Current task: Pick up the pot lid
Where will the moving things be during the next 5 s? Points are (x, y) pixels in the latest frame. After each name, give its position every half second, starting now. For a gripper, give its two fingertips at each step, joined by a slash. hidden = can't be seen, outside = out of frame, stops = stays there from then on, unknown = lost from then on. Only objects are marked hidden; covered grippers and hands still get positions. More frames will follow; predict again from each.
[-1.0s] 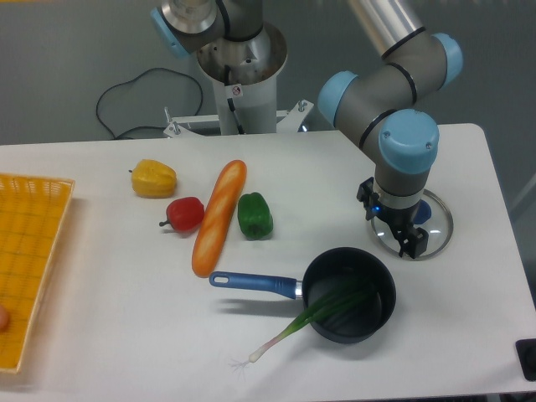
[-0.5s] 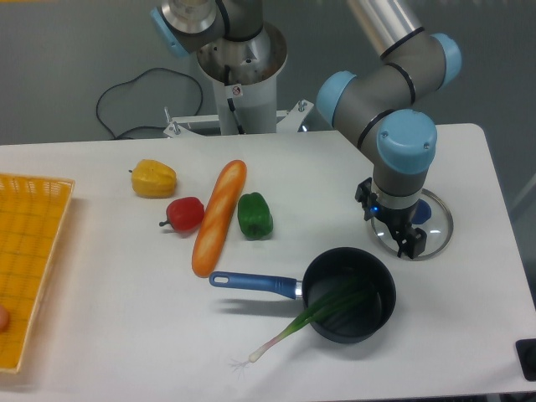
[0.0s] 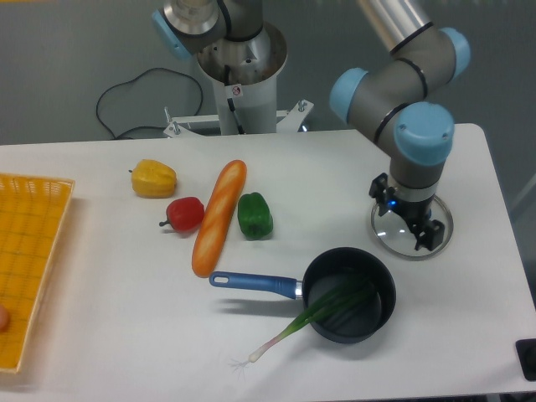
gripper: (420, 245)/(386, 214) (432, 235)/(398, 205) (430, 232)/(399, 201) (431, 232)/(401, 201) (432, 226)/(403, 196) (431, 226)/(402, 197) (432, 226)/(402, 197) (430, 226)/(401, 198) (428, 227)/(401, 199) (426, 225)/(403, 202) (424, 224)/(404, 204)

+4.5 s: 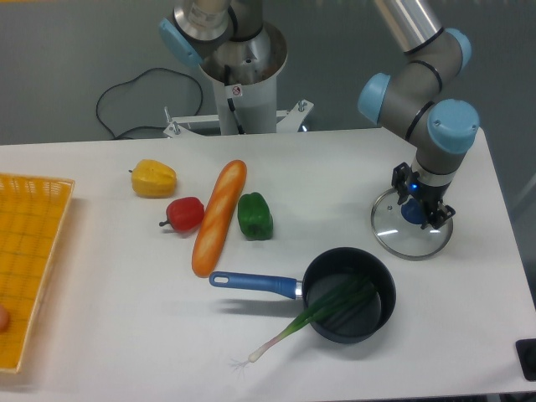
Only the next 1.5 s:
glass pot lid with blue knob: (412, 224) (416, 222) (419, 221) (423, 219)
gripper: (426, 225)/(403, 202) (424, 224)/(404, 204) (429, 224)/(411, 206) (436, 222)/(417, 203)

